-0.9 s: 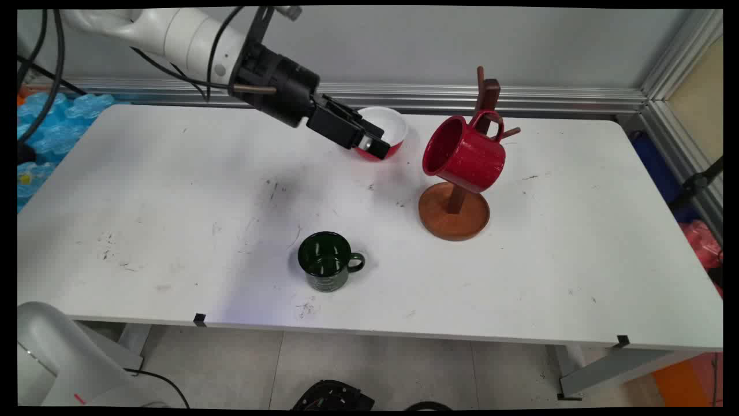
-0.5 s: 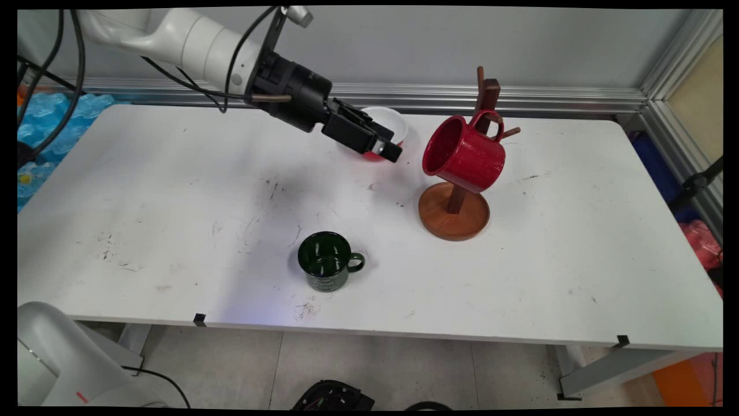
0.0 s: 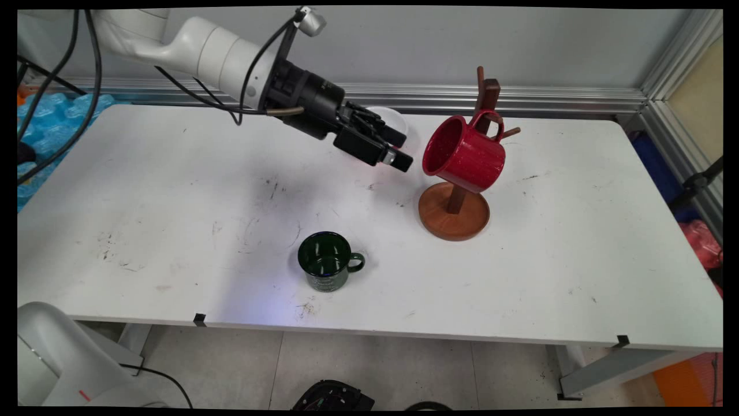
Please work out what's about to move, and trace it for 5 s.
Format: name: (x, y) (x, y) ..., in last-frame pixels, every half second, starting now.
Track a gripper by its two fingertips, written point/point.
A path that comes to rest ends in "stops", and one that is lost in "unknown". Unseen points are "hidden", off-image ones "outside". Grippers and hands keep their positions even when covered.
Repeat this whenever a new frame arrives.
red mug: (465, 154) (465, 154) (465, 154) (465, 154) (467, 151) (468, 148) (470, 146) (473, 144) (476, 142) stops
robot gripper: (411, 164)/(404, 141) (424, 168)/(420, 138) (437, 175)/(435, 142) (445, 179)/(444, 144) (452, 174)/(450, 147) (458, 167)/(455, 150) (464, 159)/(460, 153) (467, 158)/(462, 151) stops

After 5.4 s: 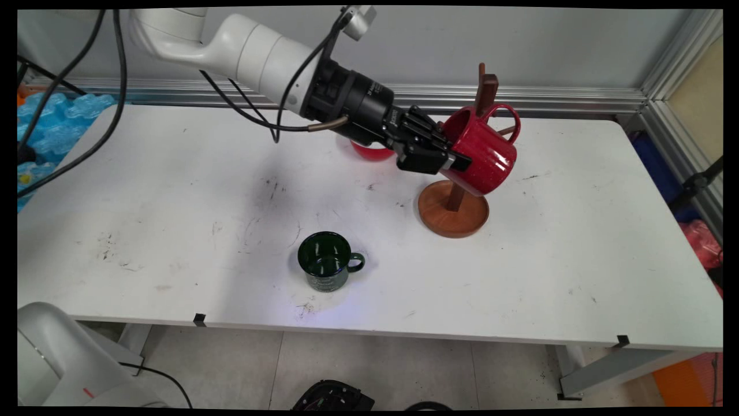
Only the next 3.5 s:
red mug: (479, 151) (456, 159) (425, 167) (390, 175) (362, 181) (340, 186) (319, 182) (308, 180)
robot gripper: (469, 165)/(464, 157) (445, 173)/(441, 165) (413, 180)/(411, 172) (379, 187)/(377, 179) (350, 193)/(350, 186) (327, 198)/(328, 191) (309, 196)/(311, 189) (297, 194)/(300, 187)

